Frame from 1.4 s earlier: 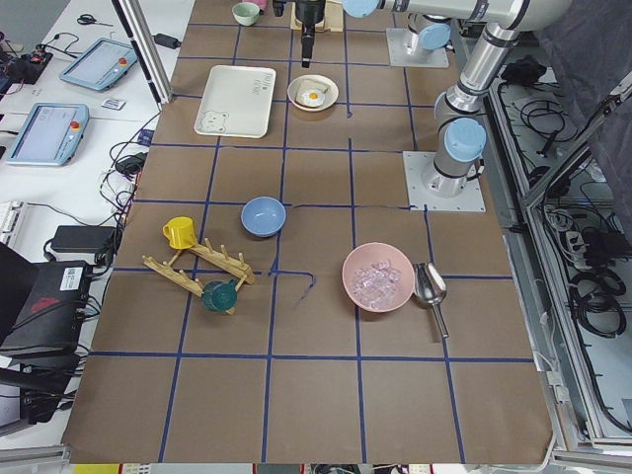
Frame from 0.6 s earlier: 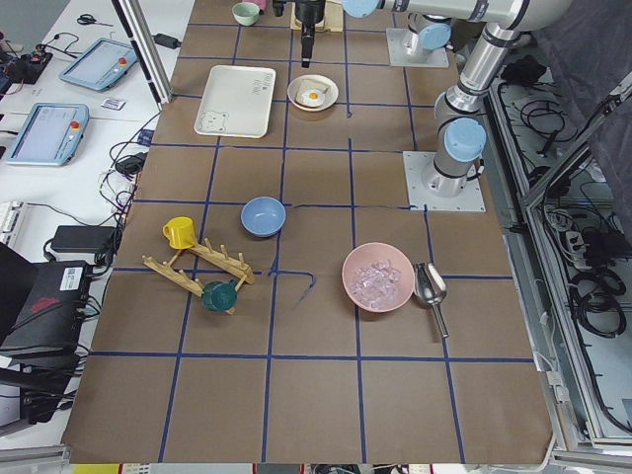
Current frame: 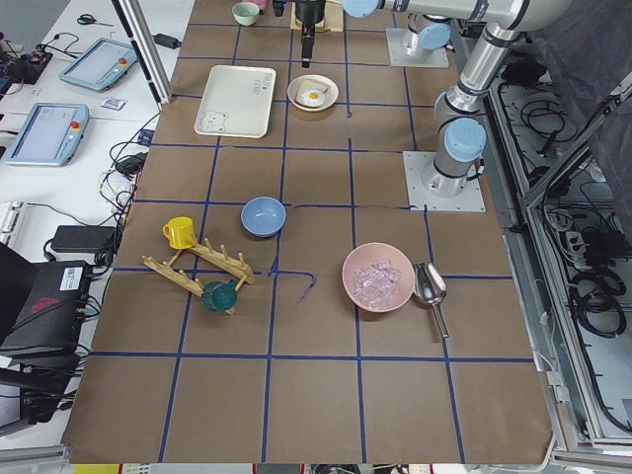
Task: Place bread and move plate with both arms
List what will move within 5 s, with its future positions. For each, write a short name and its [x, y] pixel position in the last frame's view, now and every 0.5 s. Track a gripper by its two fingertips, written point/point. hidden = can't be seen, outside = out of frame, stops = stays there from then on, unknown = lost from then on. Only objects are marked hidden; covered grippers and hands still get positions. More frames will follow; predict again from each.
robot's right gripper: outside outside outside outside outside [308, 5]/outside [312, 23]/[314, 7] [313, 28]/[314, 15] [313, 29]/[314, 18] [314, 29]/[315, 19] [314, 27]/[315, 23]

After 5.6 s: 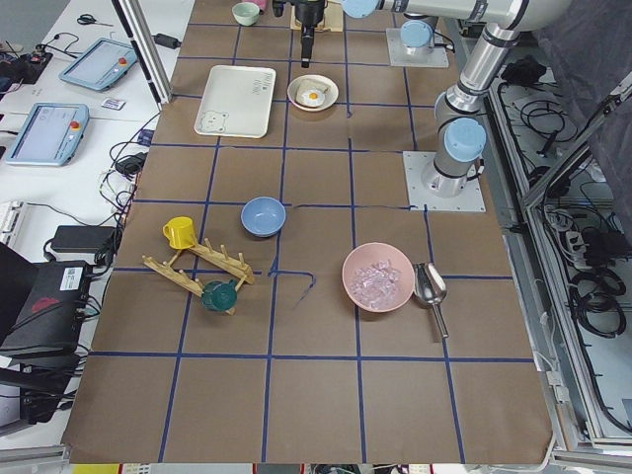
plain bread slice: [312, 14] [306, 14] [300, 18] [300, 33] [310, 60] [313, 79] [311, 86] stops
robot's left gripper: [305, 68]/[305, 49] [305, 69]/[305, 50] [305, 69]/[305, 50] [305, 69]/[305, 50] [305, 69]/[305, 50] [305, 69]/[305, 50] [304, 69]/[305, 49] [305, 68]/[305, 49] [305, 68]/[305, 49] [301, 71]/[302, 51] [299, 92]/[299, 73]
robot's right gripper: [314, 24]/[314, 23] [309, 19]/[309, 18] [301, 17]/[302, 15] [303, 32]/[303, 31] [316, 62]/[316, 60] [322, 80]/[322, 79] [317, 86]/[317, 85] [315, 86]/[316, 84] [302, 77]/[307, 66] [292, 45]/[298, 30] outside

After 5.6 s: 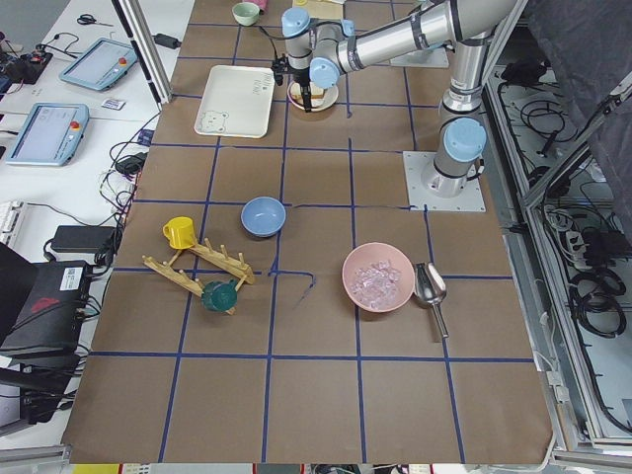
plain bread slice: [308, 89] [308, 89] [308, 89] [308, 89] [307, 89] [291, 86] [276, 84] [250, 86] [236, 91] stops
round cream plate: [313, 93] [313, 93] [313, 93] [313, 93] [312, 92] [296, 89] [280, 85] [256, 88] [243, 94] stops
bread slice with fried egg: [312, 94] [312, 94] [312, 94] [312, 94] [311, 94] [295, 90] [279, 87] hidden hidden hidden [239, 99]
robot's left gripper: [308, 111]/[305, 93] [319, 118]/[315, 101] [323, 121]/[320, 105] [323, 117]/[320, 106] [321, 112]/[320, 109] [314, 110]/[313, 109] [290, 103]/[289, 102] [262, 103]/[262, 102] [248, 111]/[247, 110] [247, 114]/[246, 111] [256, 107]/[250, 87]

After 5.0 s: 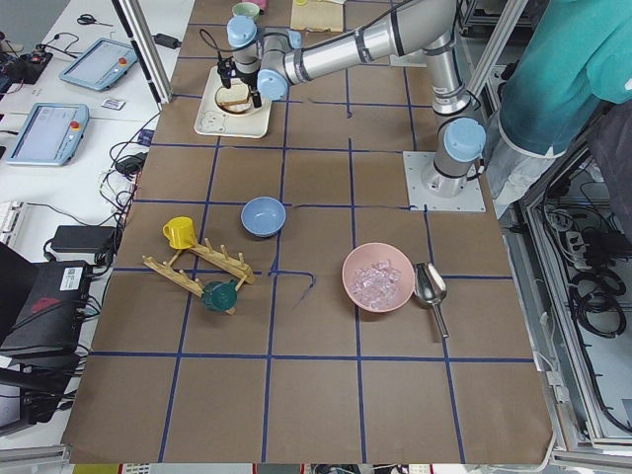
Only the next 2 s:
robot's left gripper: [258, 106]/[252, 85] [293, 79]/[287, 58] [320, 68]/[317, 49] [309, 67]/[309, 49] [303, 67]/[303, 48]

